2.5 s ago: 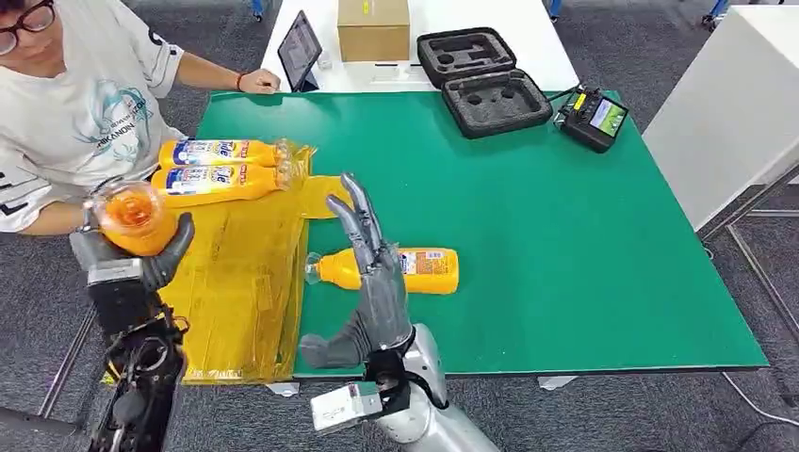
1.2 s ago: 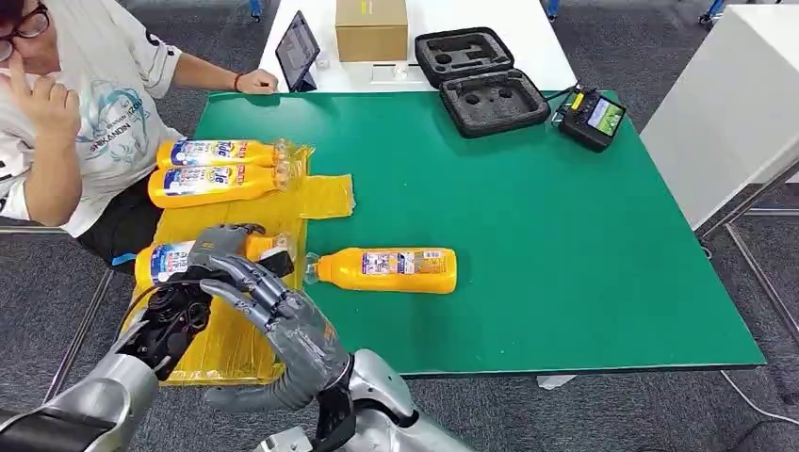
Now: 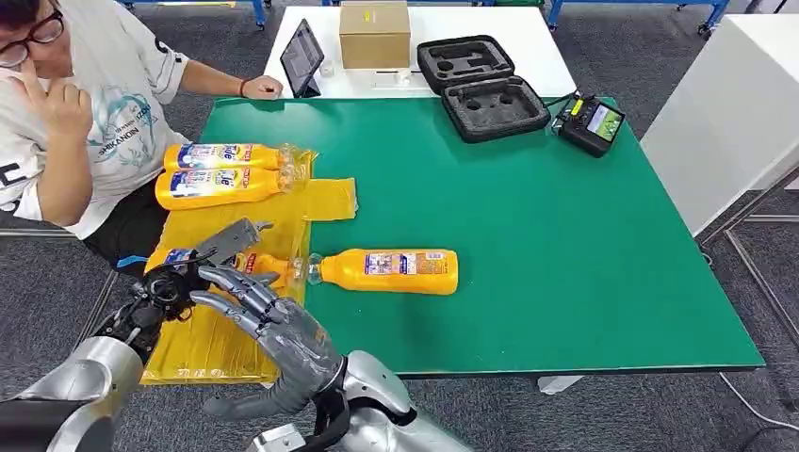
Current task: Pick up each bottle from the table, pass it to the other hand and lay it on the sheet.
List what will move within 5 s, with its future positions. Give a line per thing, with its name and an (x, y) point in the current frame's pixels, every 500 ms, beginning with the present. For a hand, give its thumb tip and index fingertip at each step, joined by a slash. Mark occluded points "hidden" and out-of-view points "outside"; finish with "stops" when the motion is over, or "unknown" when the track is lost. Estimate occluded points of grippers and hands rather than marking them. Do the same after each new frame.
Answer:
orange detergent bottle: (220, 270) (208, 275) (203, 271) (204, 255) (200, 233) (198, 225) stops
orange detergent bottle: (385, 270) (385, 270) (385, 270) (385, 268) (386, 266) (381, 265) (375, 265) (362, 244) (361, 195) (374, 180) (344, 208)
left robot hand: (272, 277)/(270, 225) (228, 229)/(201, 207) (154, 200)/(65, 191) (117, 186)/(2, 194) (109, 181)/(0, 209) (114, 178)/(0, 202) (123, 179)/(0, 187) (140, 197)/(27, 188) (173, 232)/(93, 210) (210, 256)/(160, 223) (265, 271)/(233, 216)
right robot hand: (206, 407)/(201, 270) (215, 398)/(209, 268) (305, 339)/(288, 250) (377, 298)/(359, 239) (403, 289)/(396, 239) (409, 285)/(407, 241) (403, 285)/(401, 245) (391, 278)/(393, 232) (381, 256)/(401, 198) (380, 248)/(413, 192) (356, 272)/(383, 216)
human hand on the left: (36, 86)/(27, 59) (81, 144)/(84, 144) (145, 217)/(147, 235) (155, 242)/(151, 260) (133, 243)/(129, 261) (127, 242)/(131, 260) (131, 241)/(143, 258) (132, 236)/(144, 256) stops

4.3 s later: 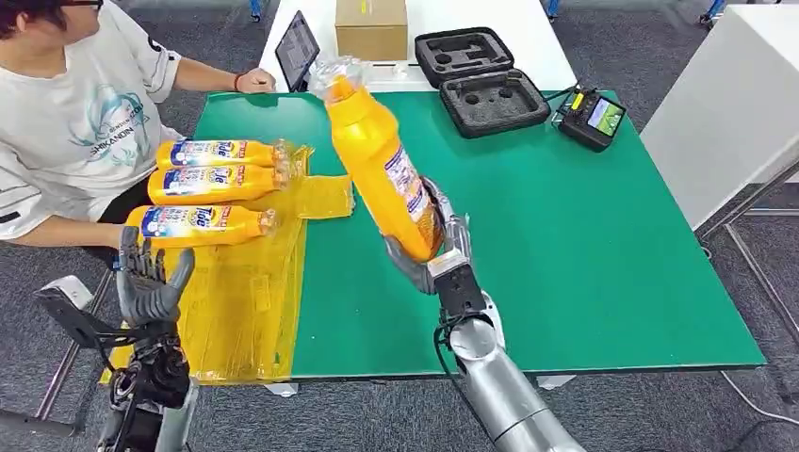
orange detergent bottle: (383, 169) (361, 197) (320, 225) (270, 256) (266, 282) (271, 291) (279, 287) (257, 279) (228, 271) (198, 277) (180, 295)
left robot hand: (188, 251)/(129, 228) (243, 263)/(207, 216) (298, 283)/(271, 215) (301, 278)/(280, 211) (297, 293)/(273, 228) (296, 295)/(282, 247) (308, 294)/(285, 250) (284, 290)/(270, 243) (251, 286)/(249, 234) (222, 296)/(228, 242) (208, 315)/(213, 263)
right robot hand: (388, 238)/(423, 182) (368, 262)/(398, 207) (337, 287)/(360, 230) (300, 322)/(312, 256) (291, 348)/(306, 286) (290, 353)/(307, 291) (289, 350)/(307, 273) (320, 333)/(338, 231) (360, 312)/(377, 184) (386, 298)/(403, 153) (391, 294)/(406, 151)
human hand on the right: (267, 89)/(275, 84) (266, 89)/(273, 84) (266, 89)/(273, 84) (265, 89)/(272, 84) (265, 89)/(272, 84) (265, 89)/(272, 84) (265, 89)/(272, 84) (265, 87)/(273, 79) (266, 84)/(275, 72) (272, 84)/(283, 69) (280, 86)/(293, 70)

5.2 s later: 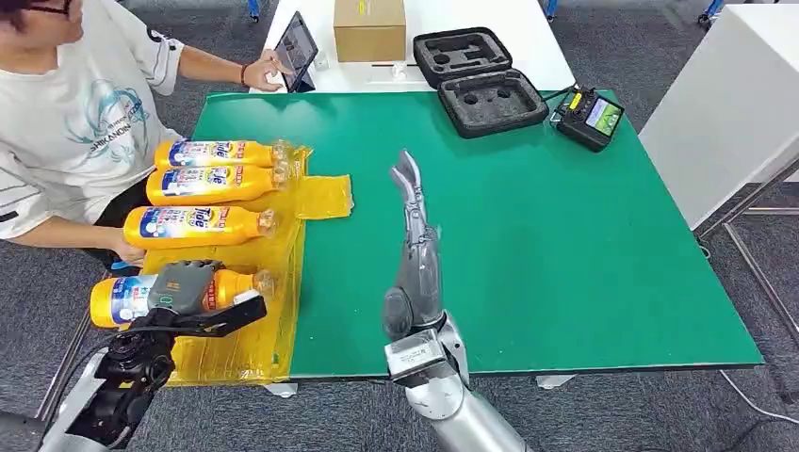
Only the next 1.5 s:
orange detergent bottle: (180, 295) (197, 298) (207, 300) (202, 303)
left robot hand: (207, 315)/(212, 263) (245, 312)/(247, 254) (239, 296)/(225, 239) (178, 248)/(121, 202)
right robot hand: (392, 293)/(406, 151) (342, 300)/(384, 159) (304, 294)/(369, 166) (295, 296)/(355, 175)

